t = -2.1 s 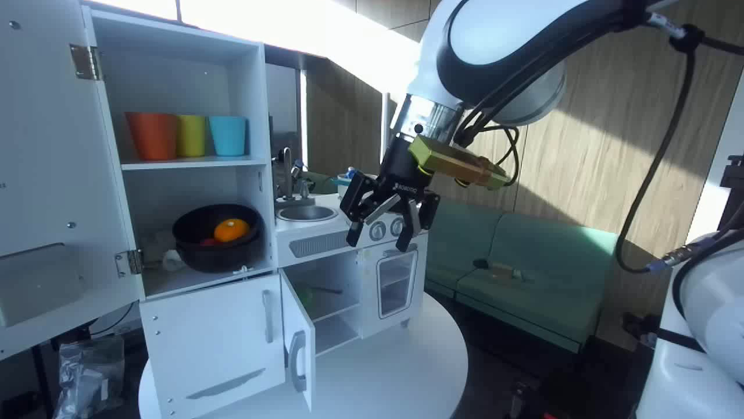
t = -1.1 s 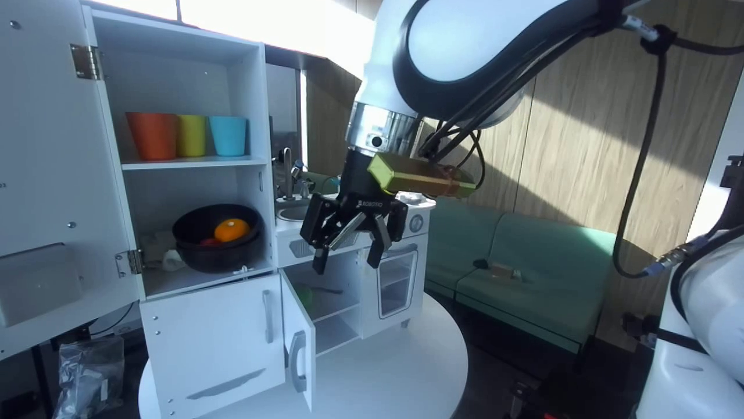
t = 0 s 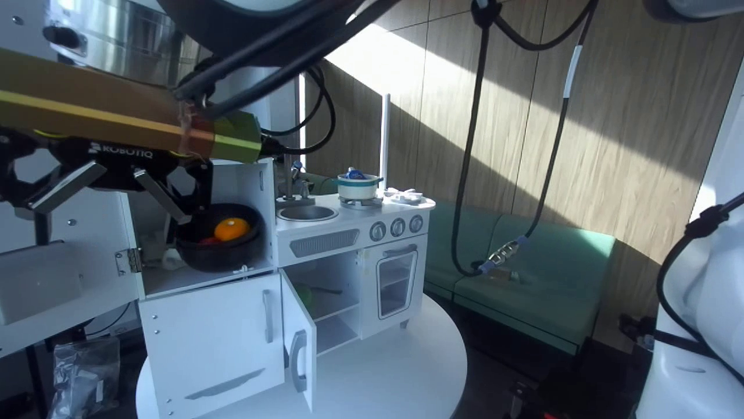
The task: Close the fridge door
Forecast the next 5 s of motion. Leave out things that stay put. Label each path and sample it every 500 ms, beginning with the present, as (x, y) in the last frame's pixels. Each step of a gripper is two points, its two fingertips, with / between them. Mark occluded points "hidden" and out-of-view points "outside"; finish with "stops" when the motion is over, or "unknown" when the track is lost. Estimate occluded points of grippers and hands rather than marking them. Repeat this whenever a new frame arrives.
gripper: (168, 239)/(55, 240) (84, 193)/outside (22, 86)/outside (24, 94)/outside (59, 11)/outside outside outside outside outside outside outside

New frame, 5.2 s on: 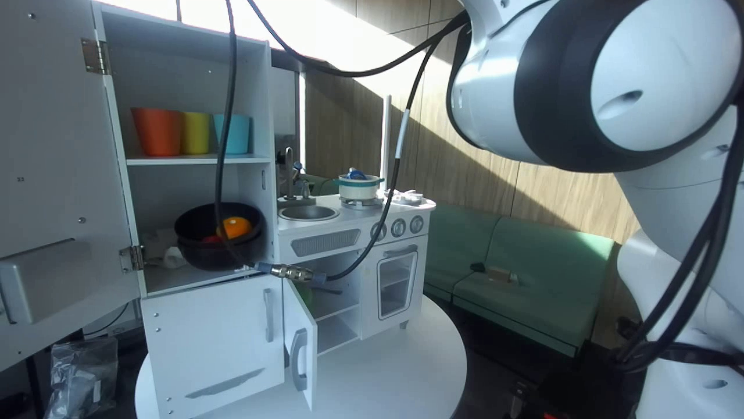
white toy fridge door: (41, 156) (63, 158) (85, 160) (100, 162) (91, 162) (93, 162) (136, 156) (163, 150) (187, 143) (196, 139) (195, 137)
gripper: outside outside outside outside outside outside outside outside (167, 32)/(94, 12) (205, 57)/(150, 41) (219, 65)/(173, 48)

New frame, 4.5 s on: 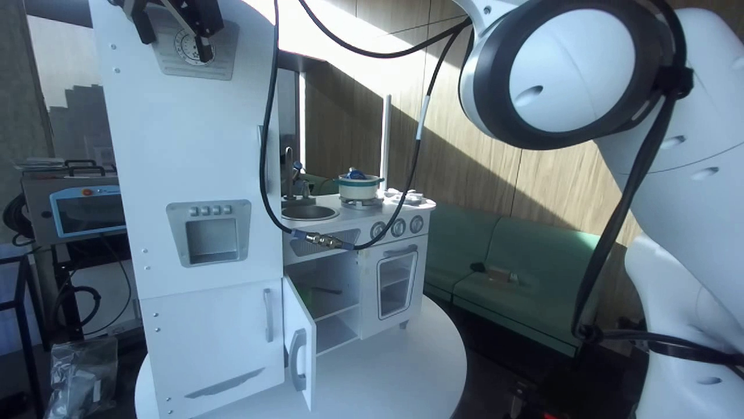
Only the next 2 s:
gripper: (207, 58)/(153, 42) (219, 65)/(173, 48) (218, 65)/(172, 47) (229, 88)/(184, 77) (256, 99)/(208, 101)

